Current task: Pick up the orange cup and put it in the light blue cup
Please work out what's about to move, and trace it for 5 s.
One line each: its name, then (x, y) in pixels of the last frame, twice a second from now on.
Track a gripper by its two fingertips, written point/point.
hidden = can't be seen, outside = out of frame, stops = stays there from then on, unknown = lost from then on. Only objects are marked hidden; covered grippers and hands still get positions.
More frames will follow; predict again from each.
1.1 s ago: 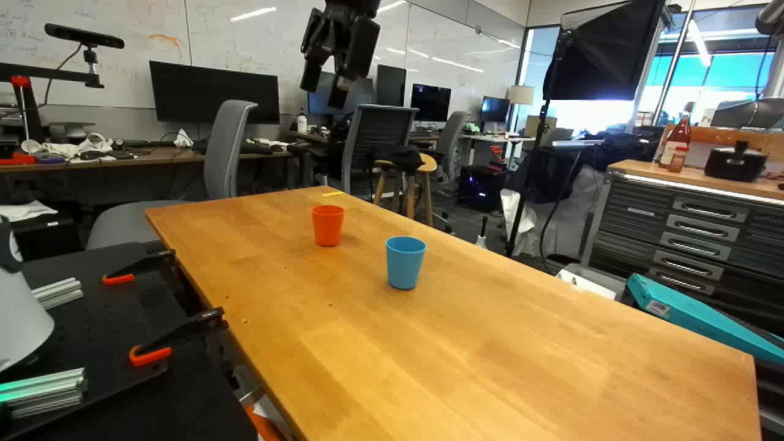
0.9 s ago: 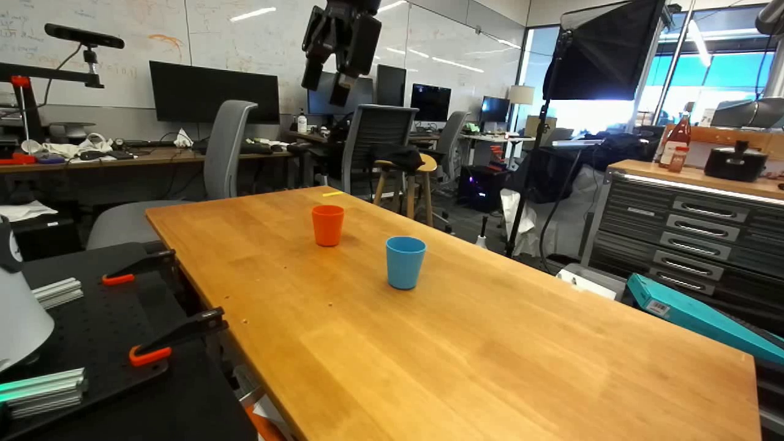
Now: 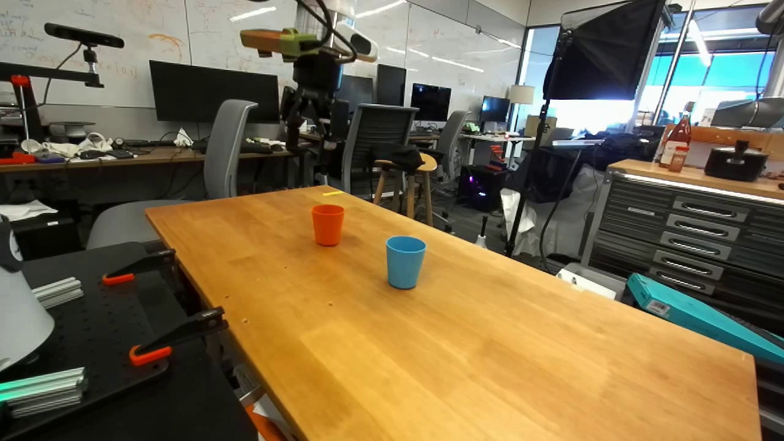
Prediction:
orange cup: (327, 225) (327, 225) (327, 225) (327, 225) (333, 227) (342, 228) (369, 207) (416, 184) (423, 187) (419, 195) (415, 205)
gripper: (323, 164)/(293, 152) (331, 202)/(303, 191) (348, 210)/(322, 199) (357, 229)/(332, 219) (353, 237)/(343, 233) (352, 234)/(350, 234) (380, 216)/(378, 216) (431, 183)/(429, 182) (452, 195)/(450, 194) (434, 201)/(432, 201) (429, 212)/(427, 212)

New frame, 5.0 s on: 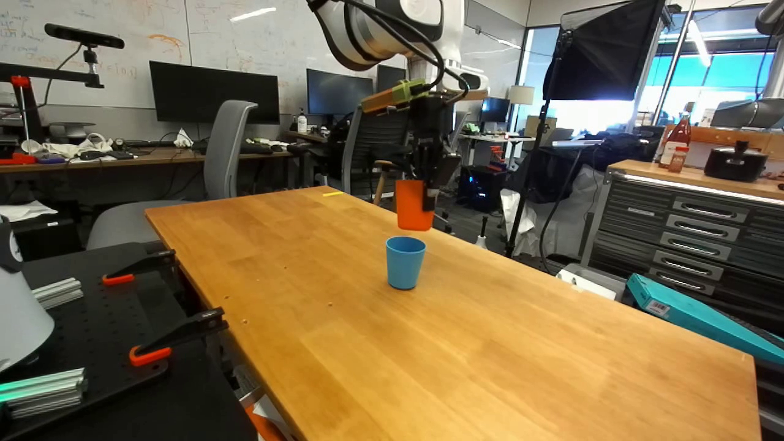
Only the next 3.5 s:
orange cup: (415, 205) (403, 213) (402, 225) (402, 237) (402, 250) stops
gripper: (429, 212)/(427, 212) (416, 221)/(414, 221) (412, 228)/(410, 227) (414, 232)/(411, 231) (425, 233)/(408, 227) (421, 217)/(394, 207) (399, 194)/(372, 186) (400, 181)/(373, 175)

